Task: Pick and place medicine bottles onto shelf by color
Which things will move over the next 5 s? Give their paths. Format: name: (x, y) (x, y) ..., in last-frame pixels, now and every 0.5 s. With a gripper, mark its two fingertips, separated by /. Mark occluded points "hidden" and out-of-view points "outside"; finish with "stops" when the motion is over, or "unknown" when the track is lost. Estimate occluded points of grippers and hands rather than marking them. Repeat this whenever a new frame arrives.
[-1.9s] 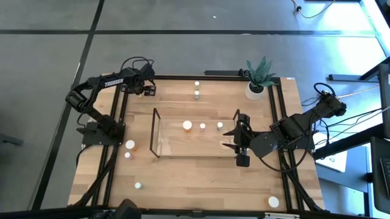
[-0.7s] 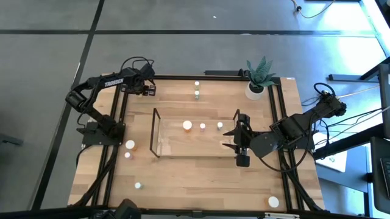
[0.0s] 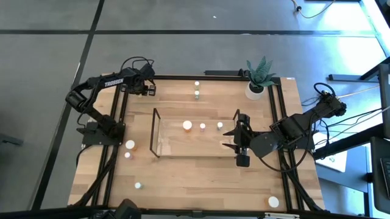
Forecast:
robot's left gripper: (138, 93)/(142, 93) (138, 92)/(142, 92) (136, 90)/(140, 91) (139, 83)/(143, 85) (157, 100)/(159, 104) (171, 121)/(172, 126) stops

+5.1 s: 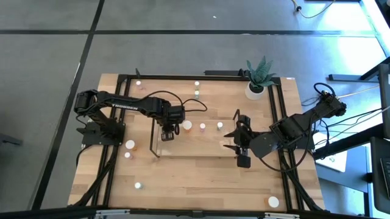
robot's left gripper: (171, 125)/(172, 129) (171, 124)/(171, 129) (170, 121)/(171, 131) (171, 119)/(172, 129) (178, 119)/(177, 131) (154, 142)/(156, 155) (144, 153)/(146, 166) (141, 156)/(145, 169) (140, 157)/(144, 170) (141, 157)/(144, 170) (149, 162)/(150, 176)
robot's right gripper: (224, 146)/(224, 137) (224, 146)/(224, 137) (224, 146)/(224, 137) (224, 146)/(224, 137) (224, 146)/(224, 137) (224, 146)/(224, 137) (230, 161)/(229, 153) (253, 158)/(253, 151) (253, 159)/(252, 152) (258, 167)/(257, 156) (276, 200)/(270, 187)

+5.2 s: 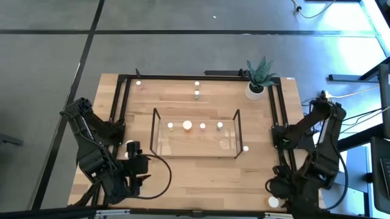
robot's left gripper: (150, 160)/(151, 175) (150, 160)/(151, 175) (150, 160)/(151, 175) (150, 160)/(151, 175) (150, 160)/(150, 175) (150, 160)/(150, 175) (150, 160)/(150, 175) (150, 160)/(150, 175) (150, 160)/(150, 175) (147, 165)/(146, 179) (155, 177)/(150, 192)
robot's right gripper: (282, 207)/(276, 193) (279, 213)/(274, 199) (273, 212)/(270, 198) (273, 212)/(270, 198) (275, 212)/(271, 199) (276, 211)/(272, 196) (277, 212)/(272, 195) (277, 213)/(271, 196) (277, 216)/(270, 199) stops

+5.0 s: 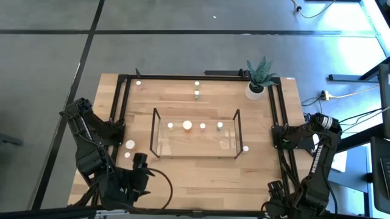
robot's right gripper: (278, 218)/(271, 201) (277, 213)/(272, 196) (276, 210)/(271, 194) (274, 209)/(270, 194) (274, 210)/(269, 194) (274, 210)/(270, 195) (273, 211)/(269, 196) (272, 208)/(269, 197) (272, 207)/(271, 196) (263, 202)/(263, 192) (252, 201)/(254, 191)

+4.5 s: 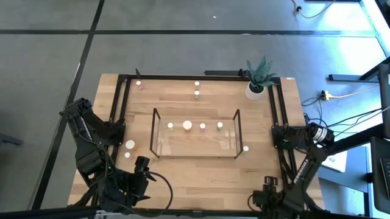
large orange medicine bottle: hidden hidden hidden hidden (213, 164) (199, 147) hidden hidden hidden hidden hidden
robot's left gripper: (156, 182)/(150, 197) (156, 182)/(150, 197) (156, 182)/(150, 197) (156, 182)/(150, 197) (158, 178)/(154, 194) (167, 165)/(167, 180) (168, 160)/(170, 173) (170, 152)/(173, 165) stops
robot's right gripper: (263, 202)/(263, 192) (252, 201)/(254, 191) (243, 202)/(245, 192) (234, 191)/(236, 180) (213, 166)/(215, 155) (197, 144)/(198, 134) (193, 143)/(192, 134) (191, 143)/(190, 134) (191, 145)/(190, 136) stops

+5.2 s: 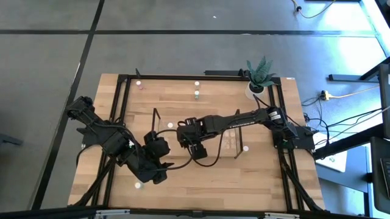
robot's left gripper: (170, 151)/(174, 163) (170, 152)/(173, 165) (168, 154)/(171, 167) (168, 154)/(171, 167) (168, 154)/(171, 167) (168, 153)/(171, 167) (167, 155)/(169, 169) (167, 155)/(169, 169) (167, 155)/(169, 169) (166, 157)/(168, 170) (151, 170)/(154, 184)
robot's right gripper: (191, 147)/(189, 136) (198, 144)/(195, 133) (203, 143)/(202, 141) (201, 140)/(201, 140) (194, 141)/(194, 141) (195, 147)/(195, 147) (188, 152)/(188, 152) (186, 149)/(186, 149) (187, 147)/(187, 147) (189, 152)/(189, 152) (190, 161)/(190, 161)

